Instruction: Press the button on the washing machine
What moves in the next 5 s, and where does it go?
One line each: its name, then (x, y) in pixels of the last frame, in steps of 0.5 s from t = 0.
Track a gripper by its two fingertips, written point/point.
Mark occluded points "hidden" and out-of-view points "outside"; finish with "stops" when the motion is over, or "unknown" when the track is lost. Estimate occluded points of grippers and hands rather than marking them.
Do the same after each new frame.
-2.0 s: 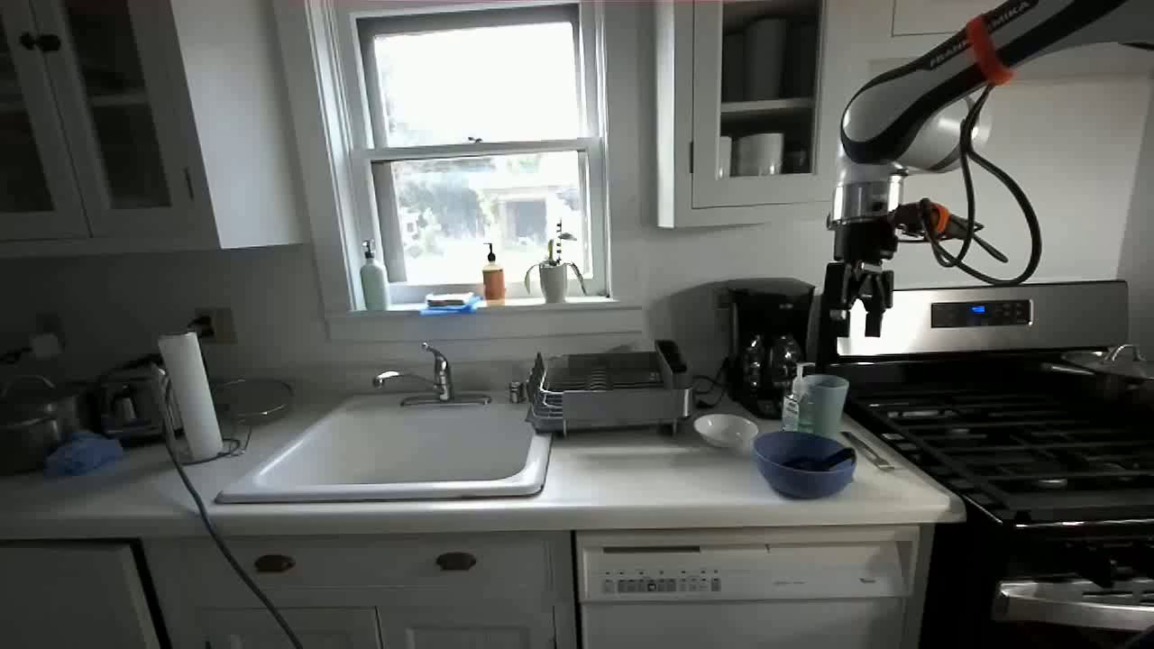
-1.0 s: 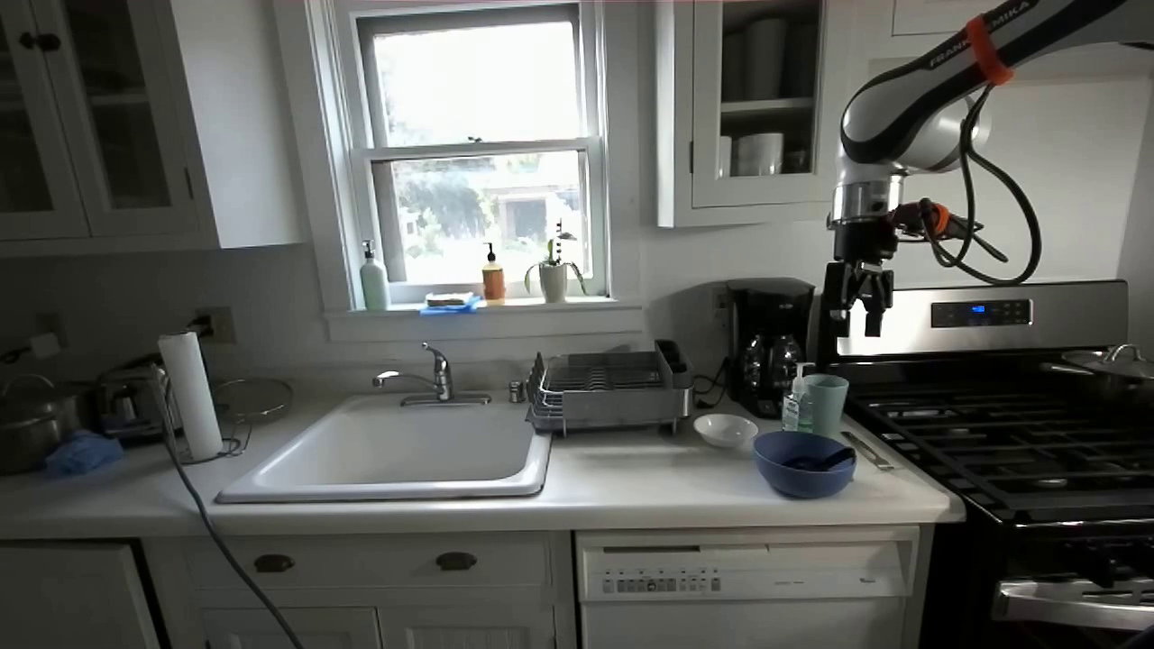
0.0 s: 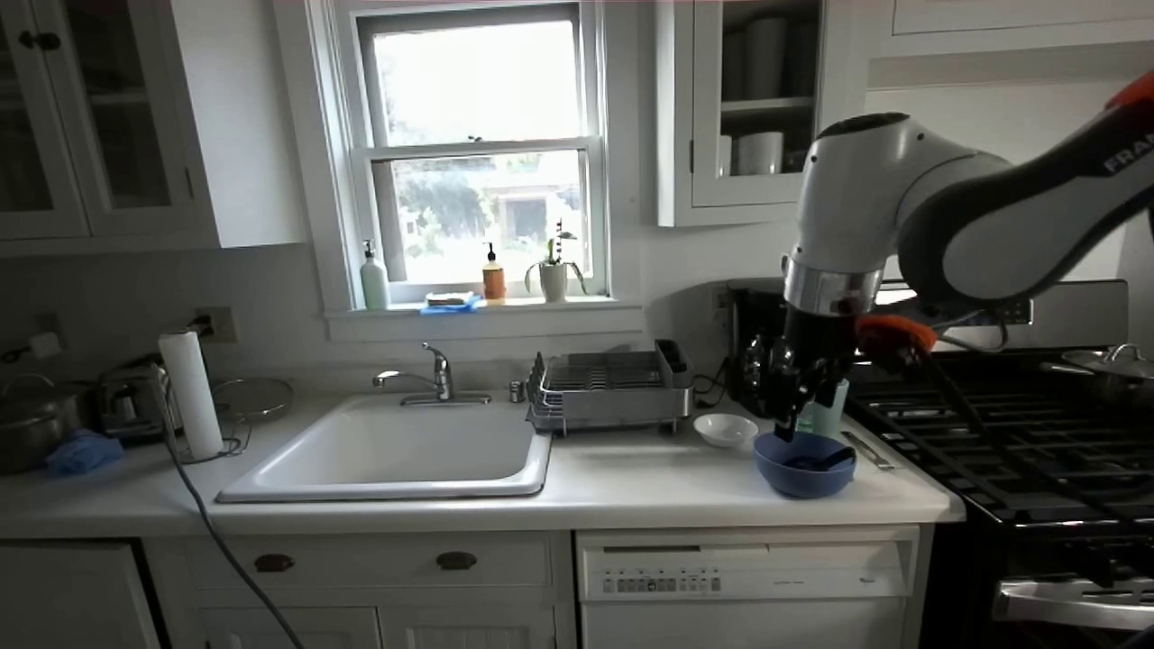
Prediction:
gripper: (820, 404)/(782, 435) (829, 442)/(788, 485) (829, 441)/(788, 483) (832, 470)/(785, 516) (781, 474)/(733, 518) (730, 517)/(688, 561) (709, 542)/(669, 587) (721, 546)/(686, 594) (730, 580)/(711, 613) (711, 599)/(707, 606) (692, 598)/(692, 599)

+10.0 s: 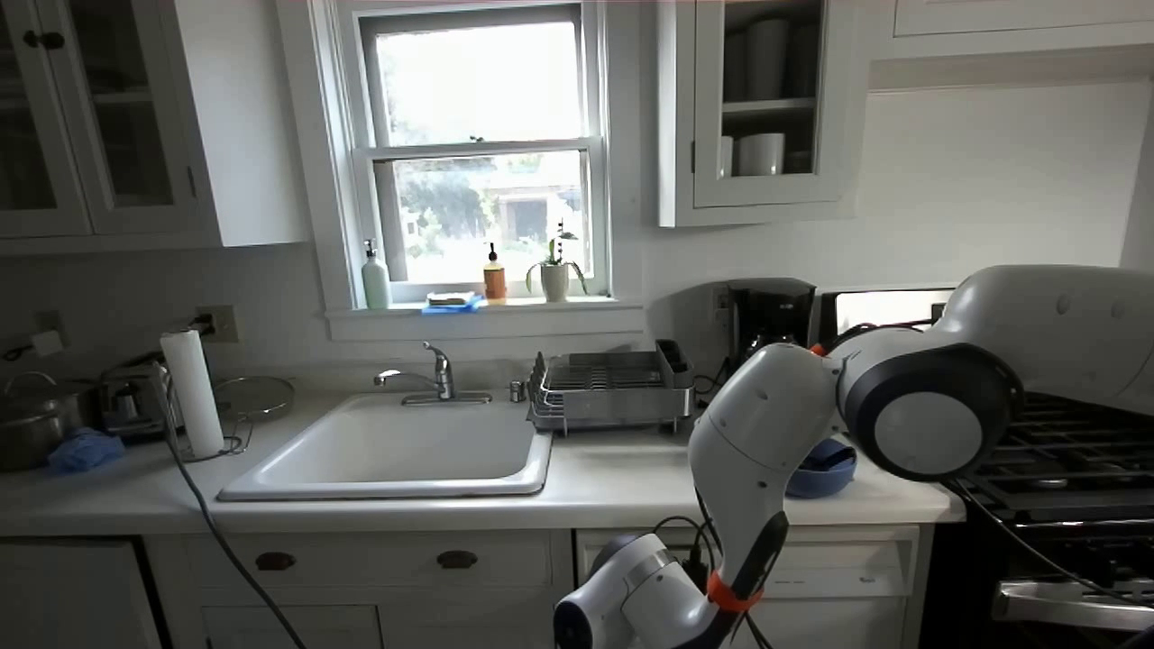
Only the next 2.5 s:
gripper: (684, 584)/(684, 584) (693, 586)/(693, 587) (700, 602)/(700, 603) (681, 611)/(681, 612) (693, 578)/(692, 578) (705, 534)/(705, 535)

